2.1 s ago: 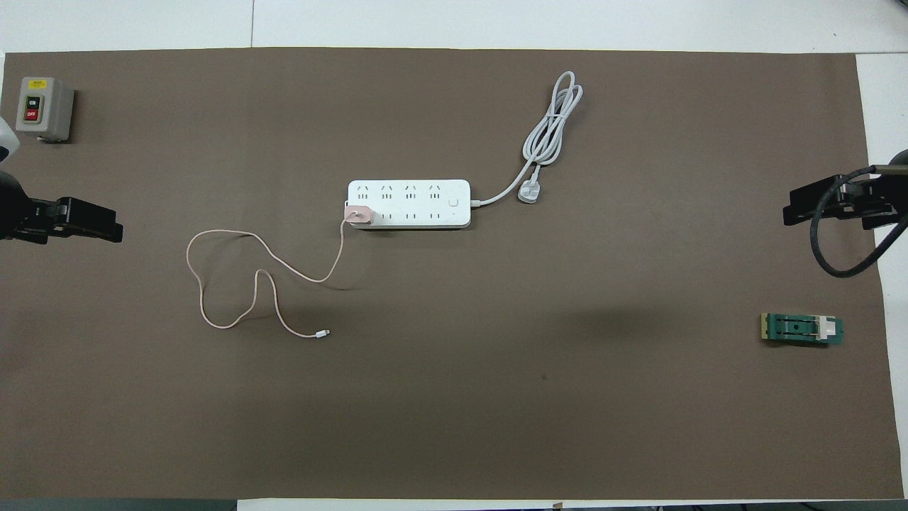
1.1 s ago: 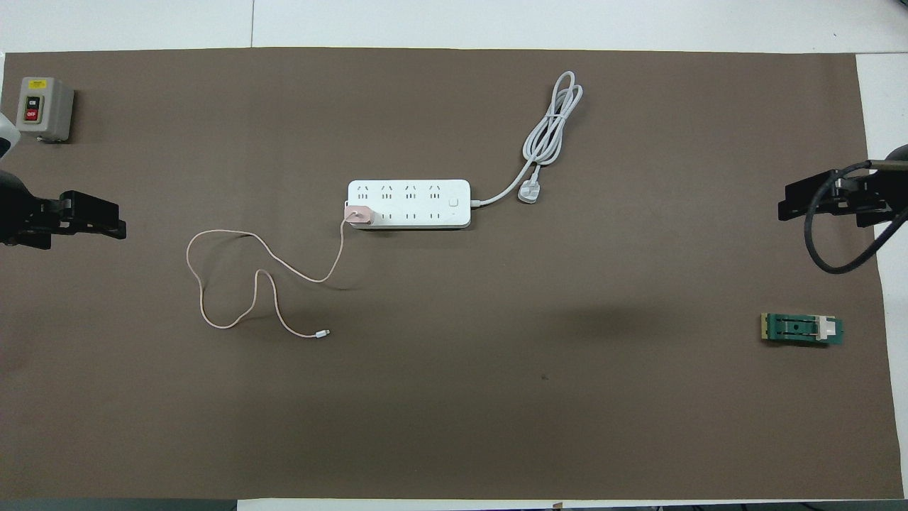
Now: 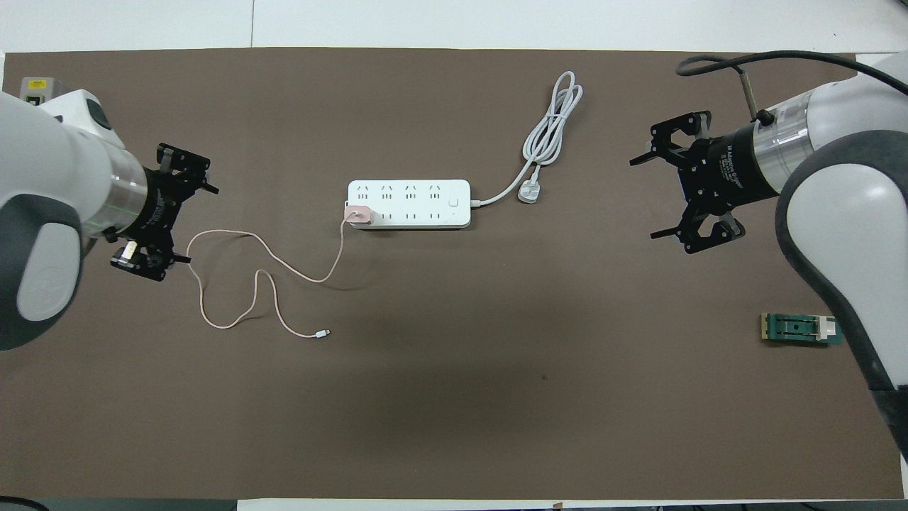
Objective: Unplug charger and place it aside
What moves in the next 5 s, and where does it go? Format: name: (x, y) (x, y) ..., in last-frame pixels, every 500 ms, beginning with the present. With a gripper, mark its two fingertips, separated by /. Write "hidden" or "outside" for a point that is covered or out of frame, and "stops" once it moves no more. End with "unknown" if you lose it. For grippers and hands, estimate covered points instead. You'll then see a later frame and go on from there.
robot's left gripper: (207, 191)/(182, 254) (262, 186)/(259, 245) (299, 187)/(301, 243) (326, 185)/(331, 240) (349, 183)/(355, 234) (350, 182)/(356, 233) (353, 187)/(359, 237) (356, 192)/(360, 241) (360, 193)/(361, 239) (362, 205)/(362, 232) (362, 207)/(361, 224)
robot's right gripper: (656, 231)/(636, 166) (584, 222)/(580, 161) (532, 232)/(523, 175) (527, 232)/(520, 176) (483, 234)/(473, 183) (472, 221)/(462, 172) (459, 224)/(448, 176) stops

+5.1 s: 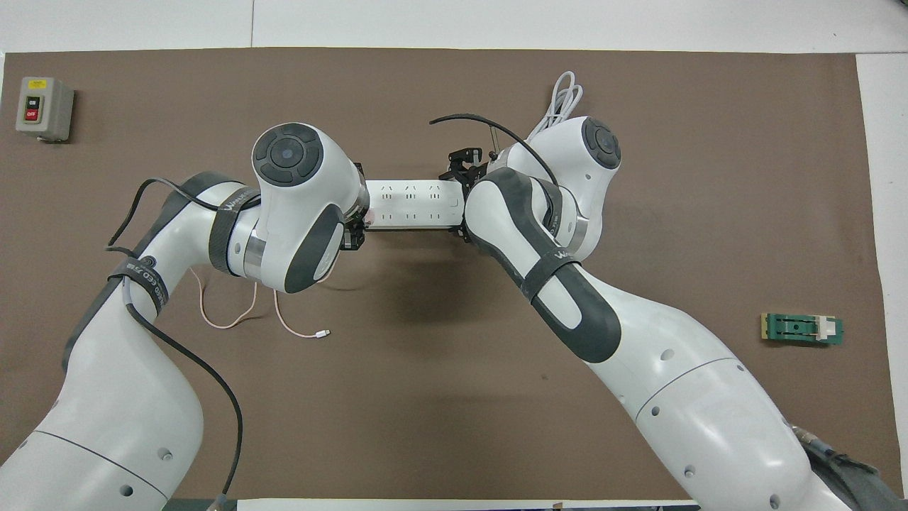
pink charger with cable: hidden hidden hidden hidden hidden (328, 216) (308, 218) (213, 219) (123, 242) (116, 277) (168, 315)
robot's left gripper: (362, 207)/(361, 224) (362, 207)/(361, 224) (362, 207)/(361, 224) (362, 207)/(361, 224) (360, 206)/(358, 223) (333, 211)/(329, 230) (318, 211)/(305, 226) (220, 211)/(201, 222) (91, 249)/(70, 254) (110, 278)/(92, 282) (174, 317)/(161, 319)
robot's right gripper: (453, 226)/(444, 180) (452, 225)/(444, 180) (452, 225)/(444, 180) (452, 226)/(444, 180) (452, 226)/(444, 180) (452, 226)/(444, 180) (452, 226)/(444, 179) (452, 227)/(444, 180) (452, 226)/(444, 179) (456, 224)/(448, 175) (489, 218)/(477, 167)

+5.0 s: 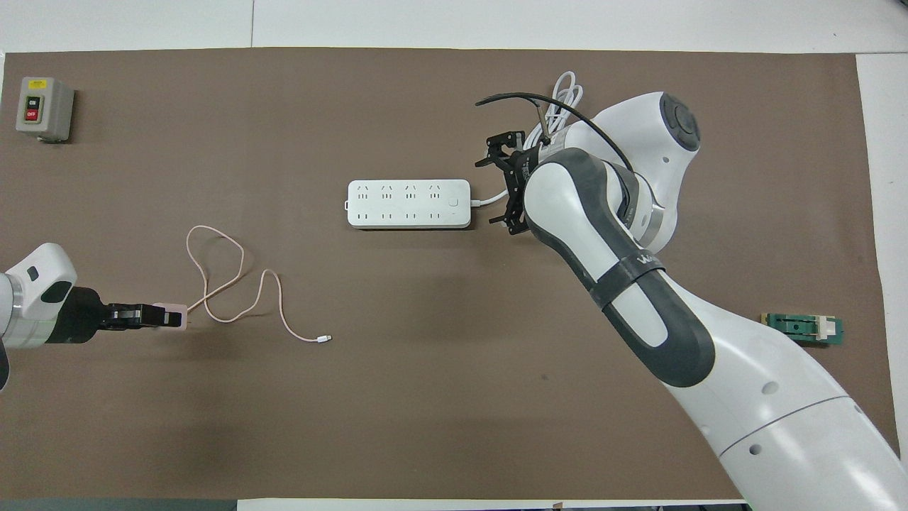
pink charger with cable: (170, 317) (172, 317) (174, 318) (171, 305) (176, 284) stops
robot's left gripper: (175, 318)/(162, 319) (178, 321)/(167, 321) (181, 319)/(151, 315) (144, 322)/(110, 317) (91, 306)/(49, 302) (23, 265)/outside (75, 234)/(8, 255) (69, 242)/outside (90, 241)/(14, 257) (100, 246)/(24, 257) (103, 249)/(28, 252)
robot's right gripper: (492, 217)/(480, 167) (555, 202)/(536, 144) (648, 202)/(608, 154) (759, 213)/(694, 190) (826, 223)/(755, 213) (837, 225)/(763, 218) (874, 223)/(799, 220) (872, 221)/(797, 222) (865, 219)/(791, 220) (864, 225)/(791, 226) (868, 226)/(794, 227)

